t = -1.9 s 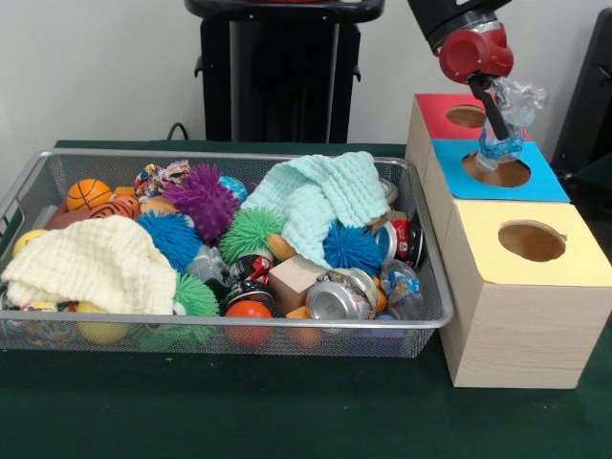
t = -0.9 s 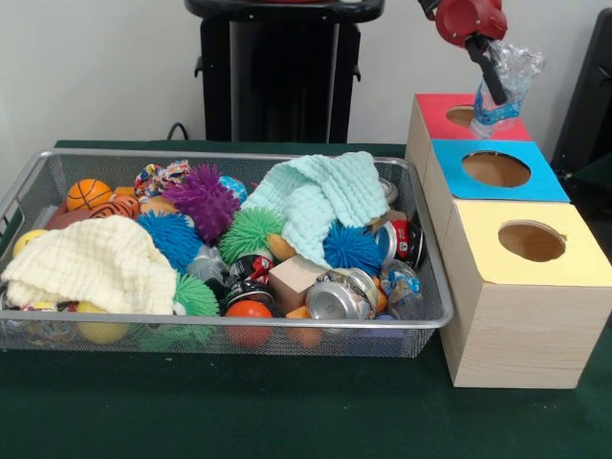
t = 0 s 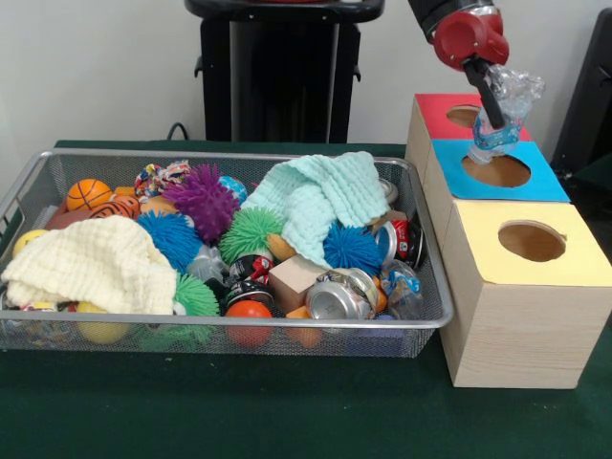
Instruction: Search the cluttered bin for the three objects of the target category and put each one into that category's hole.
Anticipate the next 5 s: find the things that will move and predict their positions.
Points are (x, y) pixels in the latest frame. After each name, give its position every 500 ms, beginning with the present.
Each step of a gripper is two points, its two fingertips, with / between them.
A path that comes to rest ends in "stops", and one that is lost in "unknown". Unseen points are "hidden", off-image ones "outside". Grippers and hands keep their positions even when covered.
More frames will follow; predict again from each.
crushed plastic bottle with blue label: (504, 113) (517, 139) (532, 152) (547, 151) (566, 142) (573, 128) (534, 113) (500, 106) (499, 115) (511, 117) (518, 120)
gripper: (502, 120)/(507, 122) (517, 145)/(521, 147) (533, 161)/(536, 162) (542, 159)/(544, 161) (574, 149)/(574, 150) (577, 136)/(576, 137) (529, 118)/(530, 120) (495, 115)/(499, 117) (494, 125)/(497, 127) (512, 125)/(513, 127) (515, 127)/(515, 129)

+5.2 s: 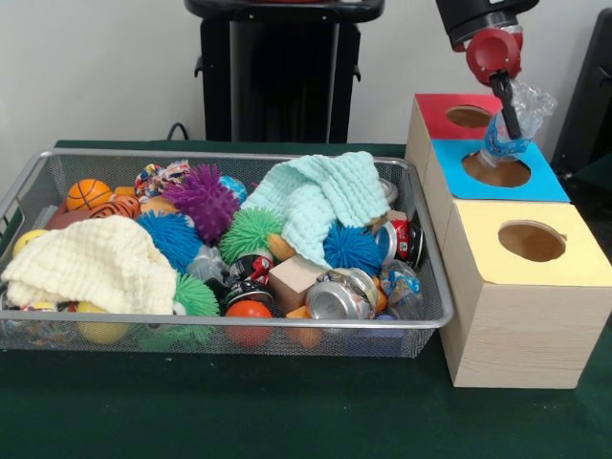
crushed plastic bottle with blue label: (517, 121) (524, 134) (532, 140) (536, 141) (535, 139) (530, 137) (529, 137) (522, 139) (512, 140) (498, 141) (498, 149)
gripper: (515, 131)/(515, 132) (520, 144)/(520, 145) (537, 151)/(537, 153) (536, 151)/(536, 153) (536, 148)/(536, 149) (529, 145)/(531, 147) (528, 147)/(531, 148) (528, 146)/(531, 148) (512, 150)/(515, 150) (491, 155)/(495, 154) (490, 155)/(495, 155)

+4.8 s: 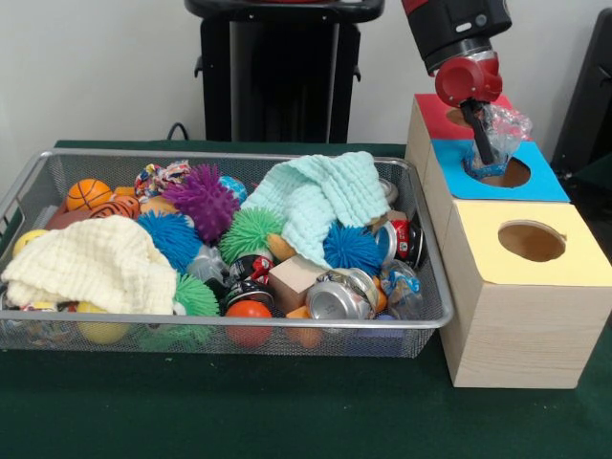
crushed plastic bottle with blue label: (495, 142) (503, 159) hidden hidden hidden hidden hidden hidden hidden hidden hidden
gripper: (491, 155)/(495, 155) (489, 156)/(495, 155) (487, 156)/(493, 155) (487, 155)/(493, 154) (489, 151)/(489, 151) (493, 149)/(493, 149) (501, 147)/(501, 147) (506, 146)/(506, 146) (516, 139)/(516, 139) (505, 131)/(508, 130) (495, 126)/(499, 126)

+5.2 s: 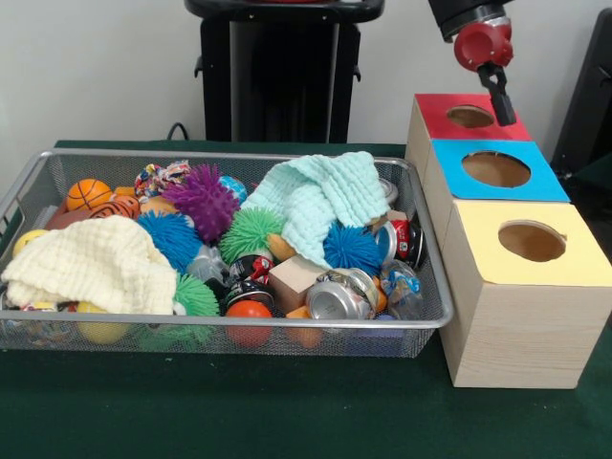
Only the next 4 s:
gripper: (504, 117)/(507, 117) (500, 35)/(492, 32) outside outside (264, 9)/(275, 4) (230, 17)/(242, 11) (215, 25)/(228, 18) (185, 37)/(198, 30) (156, 44)/(168, 36)

